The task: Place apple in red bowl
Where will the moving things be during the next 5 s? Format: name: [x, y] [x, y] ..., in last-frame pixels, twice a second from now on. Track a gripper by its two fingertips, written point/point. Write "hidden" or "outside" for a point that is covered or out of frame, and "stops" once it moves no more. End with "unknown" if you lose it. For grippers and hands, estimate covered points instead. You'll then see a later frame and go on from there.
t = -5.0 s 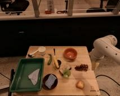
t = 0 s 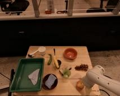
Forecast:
apple: [80, 85] [80, 84] [80, 83] [80, 83] [80, 82] [80, 81] [80, 81] [80, 80] [80, 79] [80, 79] [80, 78]
robot's right gripper: [88, 95]/[80, 80] outside/[80, 82] outside/[80, 82] outside/[81, 83] outside/[82, 86] [87, 93]/[86, 90] [87, 91]/[86, 90] [86, 89]/[86, 88] [86, 86]/[85, 85] [85, 82]/[84, 81] [83, 78]/[82, 77]

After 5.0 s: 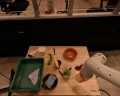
apple: [80, 78] [79, 76] [78, 74] [77, 72] [76, 70] [75, 68] [74, 65] [73, 63] [72, 61] [71, 59] [70, 57]
robot's right gripper: [83, 78]/[82, 77] [82, 75]/[81, 74] [80, 71]/[79, 70] [78, 69]/[78, 68] [76, 67]/[76, 66] [75, 65]/[74, 64] [74, 64]/[74, 63] [74, 63]/[73, 62] [74, 61]/[73, 61] [74, 60]/[73, 59] [73, 57]/[73, 57]

